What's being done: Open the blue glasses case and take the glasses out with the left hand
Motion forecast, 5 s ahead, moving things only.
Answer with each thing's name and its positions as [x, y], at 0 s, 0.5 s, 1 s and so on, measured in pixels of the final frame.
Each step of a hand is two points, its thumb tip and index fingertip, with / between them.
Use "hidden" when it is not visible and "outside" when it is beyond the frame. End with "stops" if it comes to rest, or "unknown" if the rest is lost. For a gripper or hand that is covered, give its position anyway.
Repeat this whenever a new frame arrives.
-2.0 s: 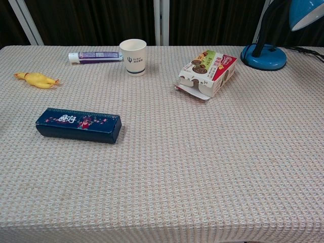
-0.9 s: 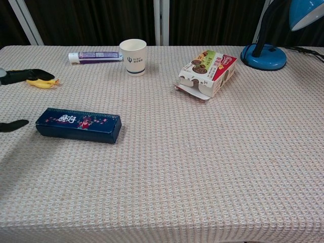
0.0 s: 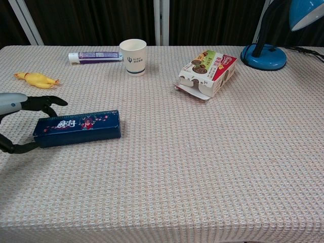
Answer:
blue glasses case: [77, 129] [77, 129] [77, 129] [77, 128] [77, 128] [78, 128] [79, 127] [77, 122] [77, 116] stops
left robot hand: [39, 144]/[67, 104] [60, 128]/[85, 82] [80, 132]/[103, 92] [75, 131]/[98, 91] [78, 130]/[98, 91] [78, 128]/[96, 90] [81, 122]/[94, 94] [74, 105]/[88, 74] [65, 57]/[68, 4] [39, 103]/[57, 71] [32, 128]/[57, 98]

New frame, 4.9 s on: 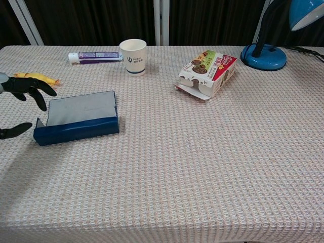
blue glasses case: [78, 117] [78, 120] [79, 133] [100, 147] [105, 150] [89, 143] [63, 147] [46, 157] [38, 167] [35, 171] [35, 171]
wire-framed glasses: hidden hidden hidden [124, 135] [124, 135] [110, 132] [81, 135] [60, 139] [45, 146] [38, 151] [38, 151]
left robot hand: [31, 124]/[56, 95] [34, 142]/[61, 110] [62, 160]/[92, 125] [114, 153]/[145, 119] [131, 121]/[157, 92] [121, 115]/[144, 91] [93, 113]/[116, 91] [67, 114]/[90, 94] [47, 120]/[69, 103] [45, 118]/[63, 98] [40, 131]/[58, 104]

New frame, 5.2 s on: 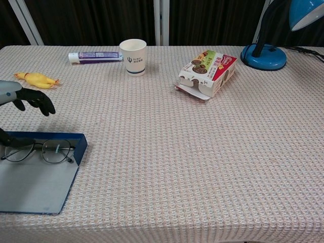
blue glasses case: [35, 171] [36, 171] [36, 170] [39, 164] [46, 147] [56, 130] [65, 118] [72, 110] [74, 109] stops
wire-framed glasses: [38, 151] [38, 151] [39, 149] [41, 144] [48, 128] [53, 130] [56, 134] [63, 124] [65, 121] stops
left robot hand: [35, 142]/[54, 113] [37, 142]/[48, 125] [45, 140]/[54, 127] [48, 135]/[55, 123] [54, 119]/[60, 107] [63, 104]/[67, 92] [70, 94]/[73, 83] [74, 95]/[81, 68] [70, 111]/[80, 65] [60, 126]/[68, 96] [61, 125]/[69, 106]

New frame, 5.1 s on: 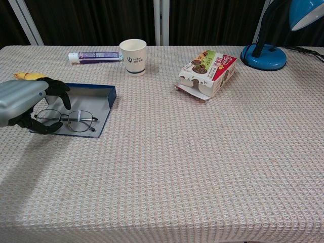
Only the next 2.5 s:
wire-framed glasses: [65, 121] [61, 122] [60, 123] [63, 135] [63, 156] [70, 161]
left robot hand: [62, 124]/[69, 106] [61, 126]/[66, 113] [61, 126]/[64, 118] [64, 137]/[67, 129] [64, 158]/[76, 138] [55, 162]/[77, 107]

